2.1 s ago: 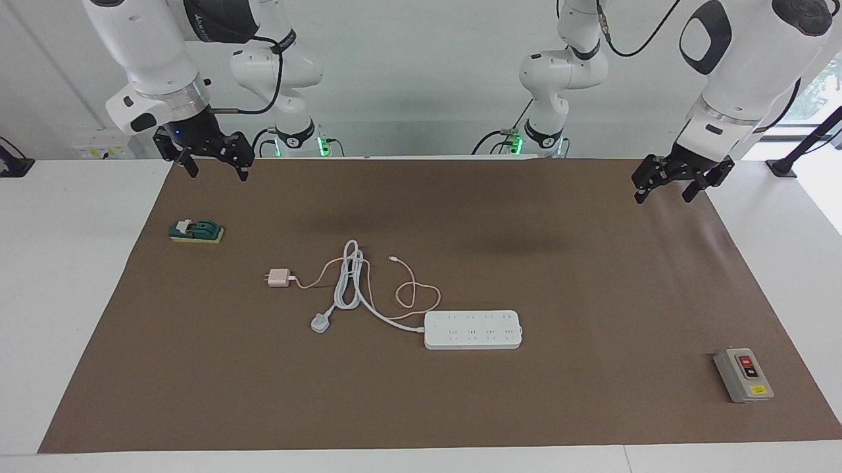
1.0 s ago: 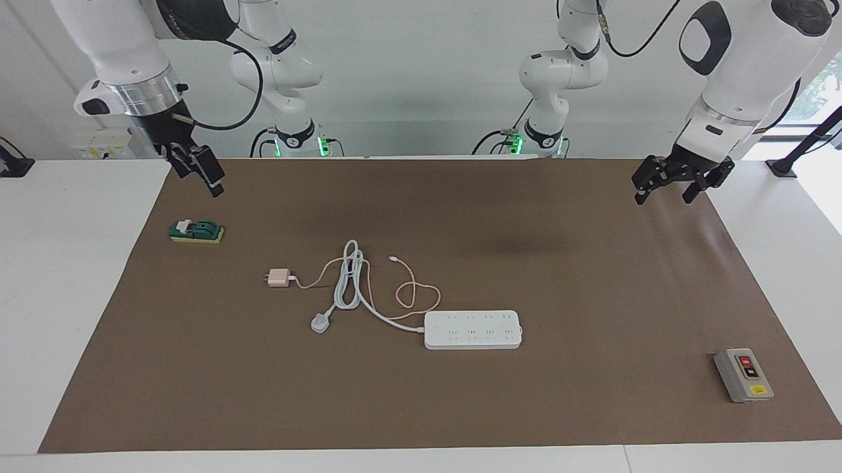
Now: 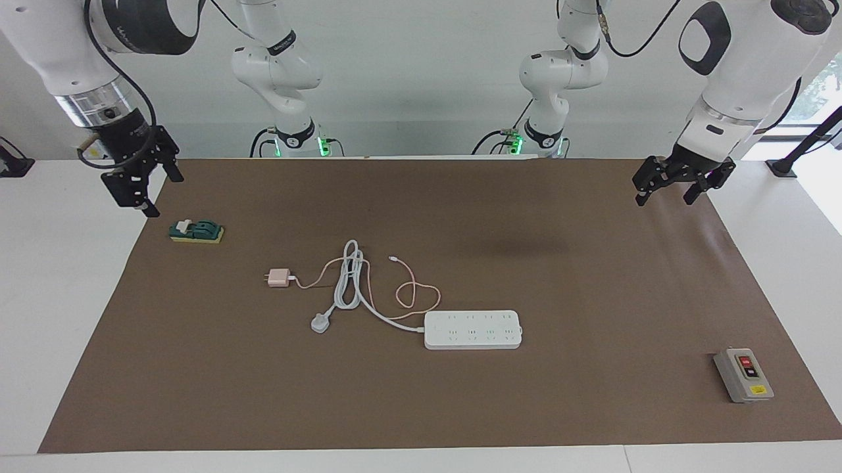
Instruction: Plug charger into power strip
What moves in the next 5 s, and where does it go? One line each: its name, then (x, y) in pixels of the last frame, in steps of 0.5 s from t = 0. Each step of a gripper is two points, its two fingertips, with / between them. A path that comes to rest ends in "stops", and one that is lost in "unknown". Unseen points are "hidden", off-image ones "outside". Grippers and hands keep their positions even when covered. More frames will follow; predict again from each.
robot's right gripper: (180, 185)/(158, 218) (205, 224)/(187, 261) (227, 244)/(208, 282) (250, 270)/(228, 308) (262, 271)/(250, 310) (262, 271)/(256, 309) (261, 269)/(258, 306) (258, 266)/(256, 303) (259, 260)/(257, 297) (261, 269)/(256, 304) (269, 262)/(264, 295)

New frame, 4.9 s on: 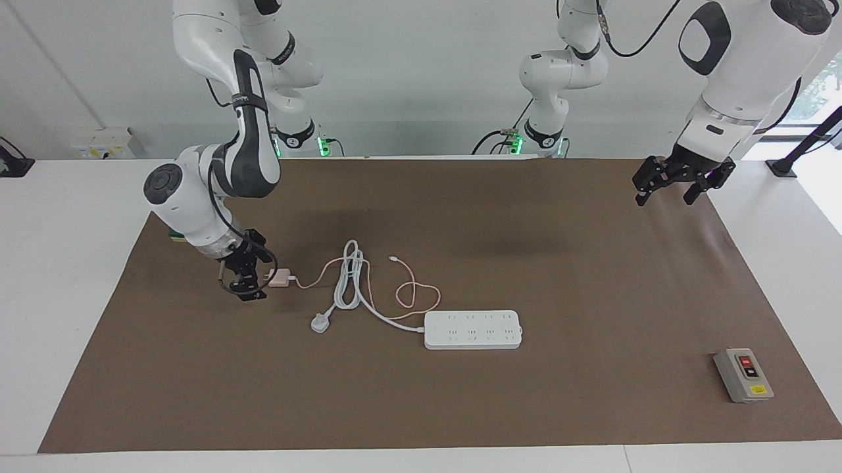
robot's right gripper: (268, 263)/(263, 296) (279, 260)/(273, 291) (276, 259)/(271, 290) (273, 255)/(269, 286) (277, 257)/(273, 287) (277, 260)/(274, 290) (277, 265)/(273, 295) (279, 267)/(276, 295) (280, 270)/(278, 293) (282, 275)/(280, 290) (280, 279)/(278, 294)

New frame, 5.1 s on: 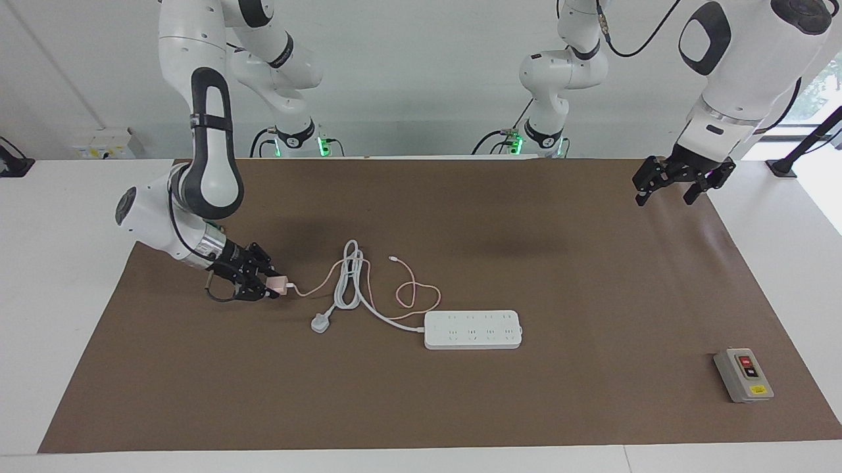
pink charger with cable: (276, 285) (274, 281) (276, 265) (296, 260) (338, 246) (390, 231) (421, 222) (433, 220) (451, 217) (473, 221) (473, 221)
robot's left gripper: (642, 201)/(687, 199) (642, 201)/(687, 199) (642, 201)/(687, 199) (642, 201)/(686, 199) (642, 201)/(687, 199) (642, 201)/(686, 199) (645, 201)/(689, 199) (633, 194)/(677, 192) (603, 180)/(630, 191) (589, 194)/(601, 214) (567, 199)/(563, 218)
robot's right gripper: (280, 280)/(277, 295) (277, 277)/(274, 293) (279, 260)/(276, 277) (298, 254)/(294, 272) (339, 241)/(336, 259) (391, 226)/(389, 243) (421, 219)/(420, 237) (434, 210)/(436, 228) (465, 210)/(469, 228) stops

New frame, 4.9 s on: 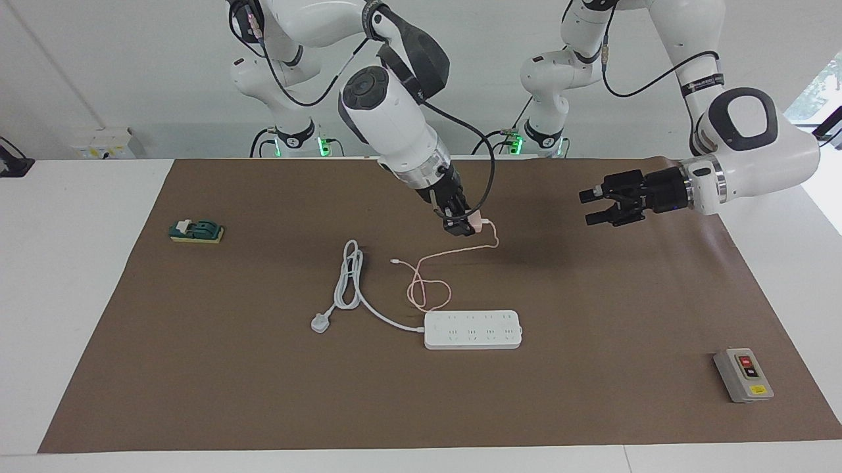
robot's left gripper: (575, 198)/(575, 219) (549, 203)/(539, 217) (518, 202)/(508, 218) (507, 209)/(498, 228) (498, 220)/(491, 238) (491, 220)/(485, 238) (488, 220)/(482, 238) (480, 224)/(477, 235) stops

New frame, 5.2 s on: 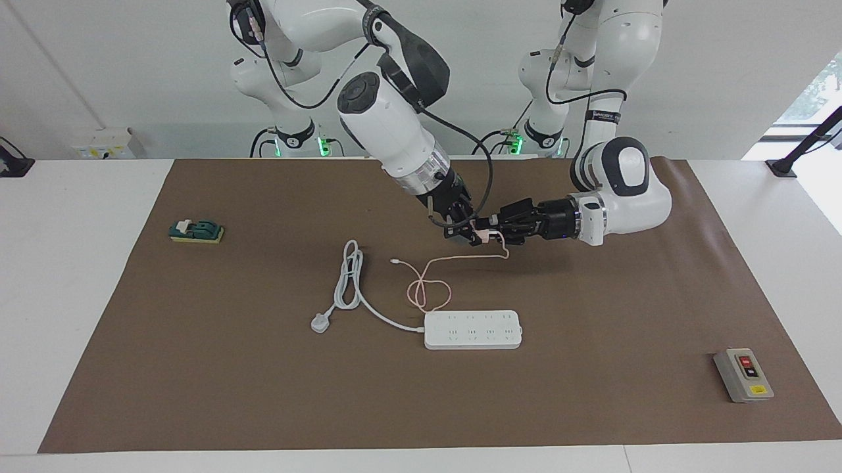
pink charger with cable: (482, 233) (482, 233) (481, 234) (478, 239) (478, 243) (485, 243) (494, 245) (506, 257) (515, 278) (520, 302) (509, 306)
robot's left gripper: (479, 225)/(478, 234) (480, 226)/(479, 235) (479, 225)/(478, 234) (480, 235)/(479, 242) (481, 238)/(483, 245) (485, 236)/(492, 244) (501, 238)/(510, 248) (505, 250)/(513, 261) (531, 274)/(534, 285) (528, 296)/(527, 305) (513, 302)/(514, 312)
robot's right gripper: (476, 224)/(477, 242) (477, 225)/(478, 243) (476, 225)/(476, 242) (467, 208)/(468, 243) (457, 211)/(456, 247) (398, 209)/(402, 246) (306, 187)/(315, 220) (224, 173)/(251, 193) (179, 184)/(227, 187) (190, 174)/(237, 174) (193, 176)/(240, 176)

